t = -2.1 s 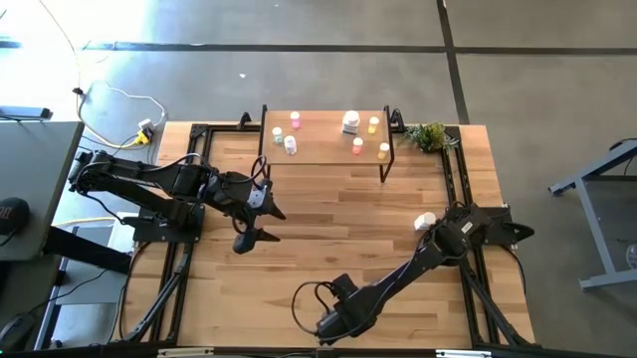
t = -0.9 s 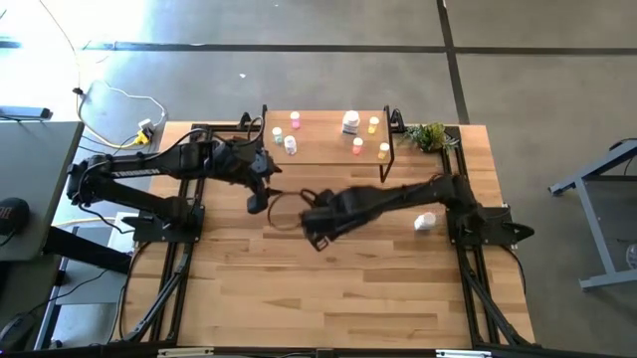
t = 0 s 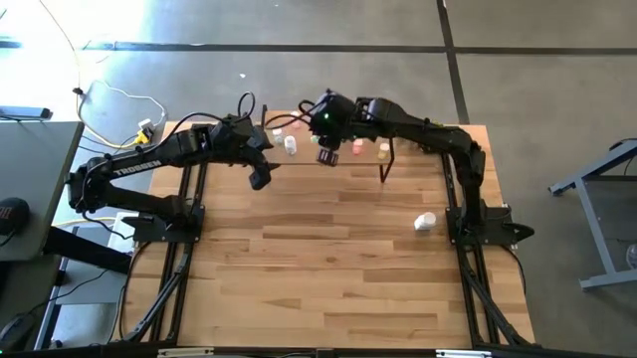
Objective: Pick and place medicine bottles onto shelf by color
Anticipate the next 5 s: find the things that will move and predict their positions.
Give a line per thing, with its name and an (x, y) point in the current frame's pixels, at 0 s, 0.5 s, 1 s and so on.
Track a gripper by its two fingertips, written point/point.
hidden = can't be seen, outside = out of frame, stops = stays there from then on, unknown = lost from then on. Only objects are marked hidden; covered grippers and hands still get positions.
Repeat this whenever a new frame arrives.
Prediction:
small green bottle with white cap: (316, 137) hidden hidden (338, 148) stops
robot's right gripper: (319, 138)/(321, 131) (326, 118)/(326, 111) (338, 139)/(337, 132) (340, 150)/(338, 143) (340, 149)/(338, 143) (340, 149)/(338, 140) (339, 149)/(339, 136) (347, 143)/(350, 130) (365, 147)/(370, 135) (380, 149)/(387, 137) (404, 166)/(414, 159)

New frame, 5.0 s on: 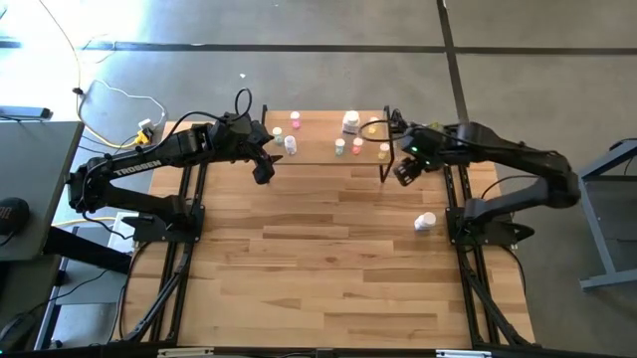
large white medicine bottle: (425, 221) (425, 221) (425, 221) (425, 221) (425, 221) (424, 221) (423, 221) (396, 216) (364, 197) (343, 173) (326, 148)
robot's right gripper: (404, 166)/(414, 159) (414, 190)/(427, 186) (416, 208)/(430, 204) (418, 214)/(432, 208) (425, 215)/(440, 210) (420, 221)/(435, 219) (422, 219)/(434, 217) (406, 219)/(415, 218) (367, 195)/(373, 195) (349, 179)/(355, 176) (336, 148)/(342, 141)

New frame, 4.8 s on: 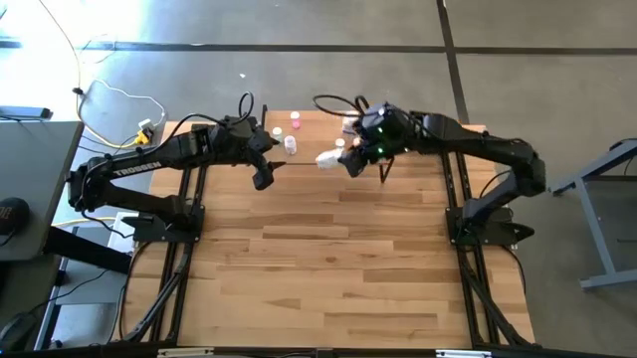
large white medicine bottle: (330, 158) (320, 132) (320, 143) stops
robot's left gripper: (280, 144)/(285, 162) (280, 143)/(285, 162) (286, 142)/(291, 162) (304, 147)/(308, 165) (311, 148)/(316, 166) (312, 151)/(317, 168) (312, 151)/(317, 168) (310, 147)/(315, 165) (308, 144)/(314, 162) (307, 143)/(313, 161) (284, 149)/(288, 168)
robot's right gripper: (340, 161)/(347, 156) (329, 136)/(333, 128) (325, 146)/(327, 136) (326, 145)/(327, 135) (325, 146)/(327, 136) (325, 145)/(327, 136) (320, 145)/(322, 135) (322, 143)/(325, 133) (323, 143)/(326, 132) stops

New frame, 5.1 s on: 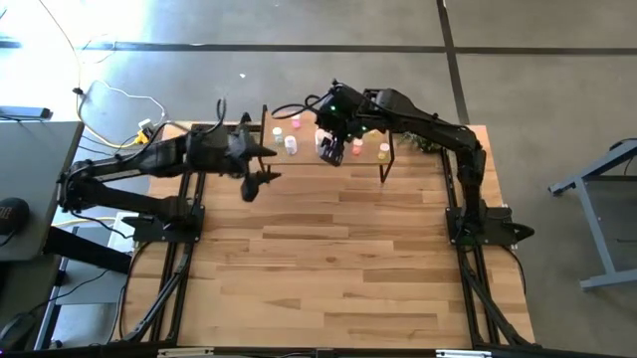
robot's left gripper: (279, 154)/(283, 173) (263, 186)/(264, 204) (263, 195)/(262, 212) (264, 199)/(263, 215) stops
robot's right gripper: (322, 145)/(327, 132) (322, 154)/(327, 140) (341, 141)/(347, 127) (383, 147)/(390, 131) (385, 180)/(391, 168) (390, 198)/(393, 188) (397, 212)/(397, 201) stops

